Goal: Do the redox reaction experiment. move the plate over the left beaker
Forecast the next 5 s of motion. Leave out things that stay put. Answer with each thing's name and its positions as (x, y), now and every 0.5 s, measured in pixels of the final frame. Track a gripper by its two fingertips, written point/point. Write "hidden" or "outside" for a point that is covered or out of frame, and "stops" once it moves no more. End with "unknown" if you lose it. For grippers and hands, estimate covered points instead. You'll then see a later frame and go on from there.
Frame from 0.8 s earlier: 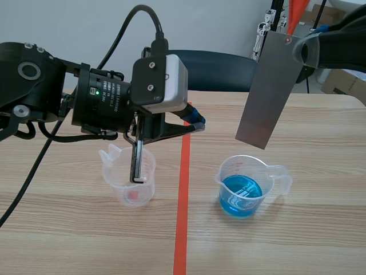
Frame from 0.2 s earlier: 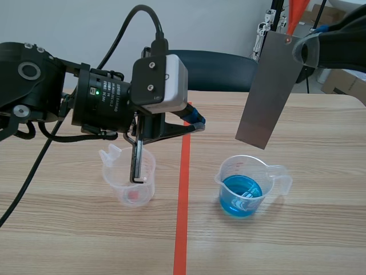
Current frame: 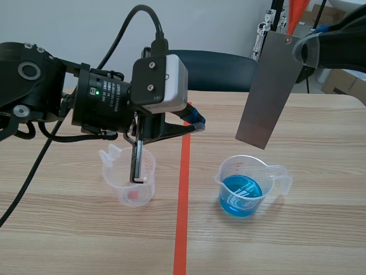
metal plate with orange ribbon: (271, 85) (271, 85) (264, 74) (241, 72) (205, 71) (140, 82) (119, 95) (103, 103) (99, 105) stops
robot's left gripper: (199, 120)/(199, 120) (197, 125)/(197, 125) (137, 144)/(137, 144) (87, 196)/(87, 196) (44, 251)/(44, 251) (2, 273)/(2, 273) outside/(37, 269) outside/(44, 269) outside/(44, 269) (1, 231)/(48, 268) (0, 231)/(48, 268)
robot's right gripper: (293, 64)/(293, 64) (293, 64)/(293, 63) (288, 49)/(288, 49) (254, 50)/(254, 50) (218, 51)/(218, 50) (143, 64)/(144, 63) (124, 85)/(124, 84) (101, 79)/(101, 79) (99, 86)/(99, 86) stops

